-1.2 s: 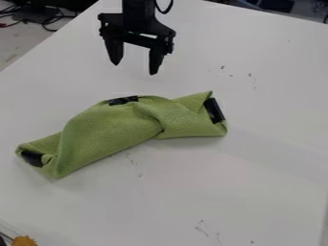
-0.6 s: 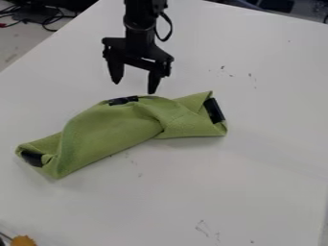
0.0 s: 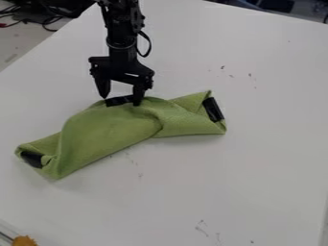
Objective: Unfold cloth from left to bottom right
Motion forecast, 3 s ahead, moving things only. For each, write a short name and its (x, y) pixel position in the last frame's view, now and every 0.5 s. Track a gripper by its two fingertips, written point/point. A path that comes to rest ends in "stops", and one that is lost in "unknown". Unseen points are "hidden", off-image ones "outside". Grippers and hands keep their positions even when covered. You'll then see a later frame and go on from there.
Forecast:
green cloth: (121, 131) (120, 131) (120, 129) (122, 119) (126, 116) (127, 130) (128, 138)
black gripper: (104, 98)/(136, 106) (103, 102)/(131, 107) (115, 106)/(130, 107) (119, 88)/(128, 88) (124, 81)/(133, 83) (128, 125)/(138, 127) (130, 152)/(141, 153)

